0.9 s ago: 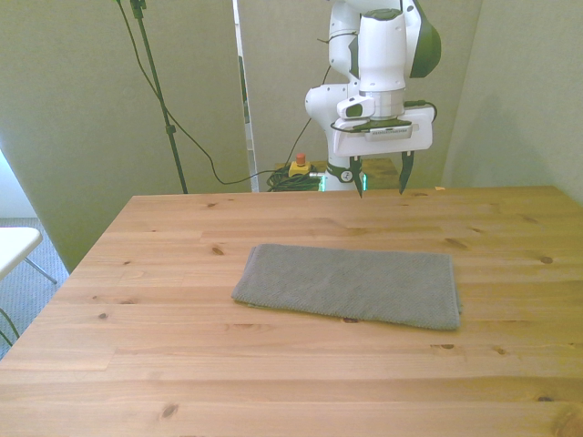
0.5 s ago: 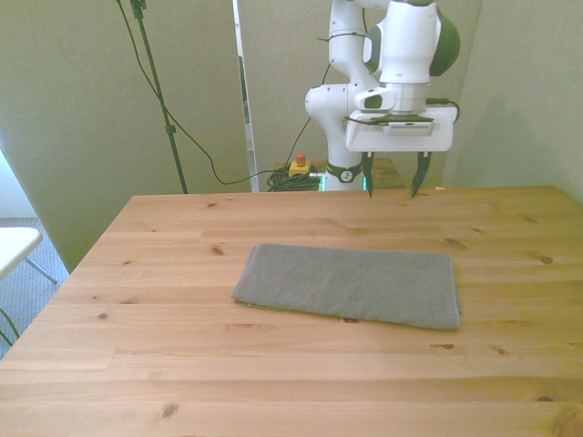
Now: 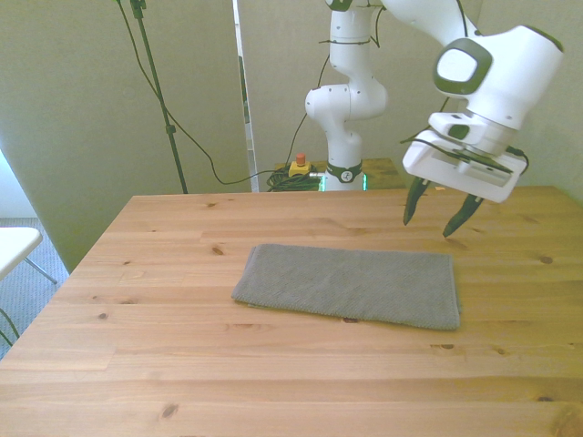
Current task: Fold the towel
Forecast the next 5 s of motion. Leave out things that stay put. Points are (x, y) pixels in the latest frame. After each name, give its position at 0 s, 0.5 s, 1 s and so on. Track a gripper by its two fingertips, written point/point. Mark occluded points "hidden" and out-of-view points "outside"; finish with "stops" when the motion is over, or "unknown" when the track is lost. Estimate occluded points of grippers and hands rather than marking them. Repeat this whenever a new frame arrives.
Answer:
gray towel: (351, 285) (351, 285) (351, 285) (351, 285) (351, 285) (351, 285) (351, 285) (347, 280) (341, 270) (324, 267) (297, 269)
gripper: (406, 221)/(443, 231) (440, 246)/(468, 267) (456, 255)/(483, 276) (441, 254)/(466, 276) (415, 257)/(441, 281) (415, 264)/(435, 282) (422, 273)/(432, 282) (436, 272)/(439, 274) (403, 226)/(403, 226) (317, 210)/(317, 210) (272, 230)/(272, 230)

